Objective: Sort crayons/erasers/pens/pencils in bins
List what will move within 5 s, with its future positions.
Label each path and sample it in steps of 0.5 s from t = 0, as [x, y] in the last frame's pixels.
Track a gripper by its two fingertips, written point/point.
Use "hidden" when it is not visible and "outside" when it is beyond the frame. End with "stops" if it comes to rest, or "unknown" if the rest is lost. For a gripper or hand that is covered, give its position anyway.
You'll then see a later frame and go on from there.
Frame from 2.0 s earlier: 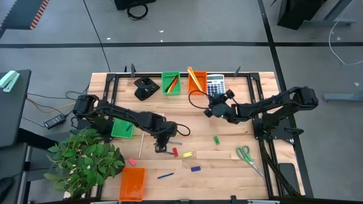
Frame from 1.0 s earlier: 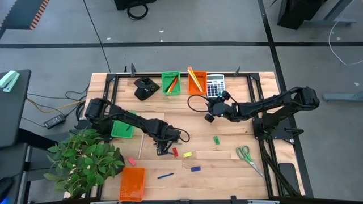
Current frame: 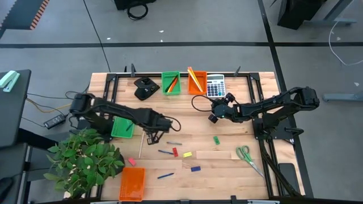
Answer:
robot's left gripper: [152, 128]/[153, 128] [137, 113]/[138, 113] [126, 115]/[126, 115] [137, 118]/[138, 120] [167, 124]/[168, 127] [176, 132]/[177, 136] [175, 139]/[175, 143] [172, 139]/[173, 142] [171, 138]/[171, 141] [169, 138]/[169, 139] [159, 134]/[159, 135]
robot's right gripper: [211, 105]/[215, 101] [211, 106]/[214, 101] [211, 107]/[214, 103] [210, 105]/[214, 101] [207, 105]/[211, 101] [203, 113]/[206, 108] stops

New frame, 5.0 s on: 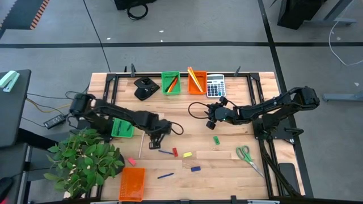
gray crayon: hidden hidden [151, 123] [149, 117] hidden [145, 114] [145, 113] [145, 113] [145, 112] hidden hidden
robot's left gripper: [159, 134]/[159, 135] [147, 128]/[147, 128] [141, 122]/[141, 123] [147, 113]/[149, 116] [147, 109]/[150, 114] [147, 110]/[149, 115] [147, 111]/[148, 113] [147, 111]/[148, 112] [146, 112]/[146, 112] [149, 108]/[149, 109] [138, 114]/[138, 114]

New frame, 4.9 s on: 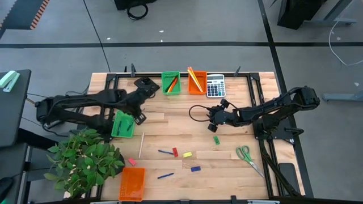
robot's left gripper: [141, 112]/[141, 112] [130, 117]/[131, 117] [126, 122]/[128, 123] [130, 120]/[133, 124] [149, 121]/[150, 125] [157, 130]/[158, 134] [170, 134]/[171, 138] [183, 128]/[183, 131] [182, 138]/[182, 142] [186, 137]/[186, 140] [184, 134]/[184, 136]
robot's right gripper: [207, 115]/[209, 110] [206, 114]/[209, 110] [207, 115]/[209, 110] [206, 114]/[209, 110] [205, 114]/[208, 109] [204, 116]/[206, 111] [201, 117]/[203, 112] [202, 124]/[204, 119] [197, 119]/[199, 114] [193, 124]/[195, 118] [196, 126]/[197, 120]

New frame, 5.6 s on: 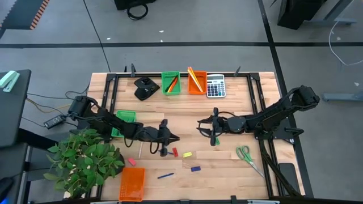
robot's left gripper: [180, 138]/[180, 139] [179, 134]/[179, 136] [183, 134]/[183, 135] [183, 136]/[183, 138] [184, 134]/[184, 135] [180, 144]/[180, 146] [170, 151]/[169, 156] [165, 149]/[164, 154] [164, 149]/[163, 153] [163, 148]/[163, 149] [163, 148]/[163, 149]
robot's right gripper: [196, 128]/[197, 122] [196, 117]/[197, 112] [196, 120]/[197, 114] [196, 123]/[197, 118] [197, 124]/[198, 119] [199, 126]/[201, 121] stops

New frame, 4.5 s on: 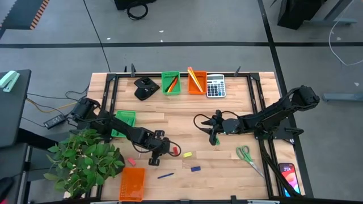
blue crayon: [167, 152] hidden hidden hidden hidden [141, 114] stops
robot's left gripper: [163, 148]/[163, 149] [163, 148]/[163, 149] [153, 142]/[153, 143] [146, 134]/[146, 135] [136, 127]/[136, 127] [130, 125]/[130, 126] [138, 113]/[141, 116] [142, 107]/[146, 112] [140, 110]/[144, 114] [141, 113]/[144, 116] [144, 114]/[144, 115]

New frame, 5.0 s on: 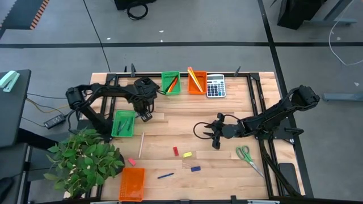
blue crayon: [140, 114] [128, 123] [128, 123] [130, 123] [130, 124] [130, 124] [130, 124] [130, 124] hidden hidden hidden
robot's left gripper: [144, 114]/[144, 115] [145, 115]/[145, 115] [150, 117]/[150, 117] [149, 117]/[149, 117] [148, 116]/[150, 118] [149, 116]/[151, 118] [149, 118]/[150, 118] [150, 117]/[150, 117] [148, 116]/[148, 116] [134, 119]/[134, 120] [123, 121]/[126, 123]

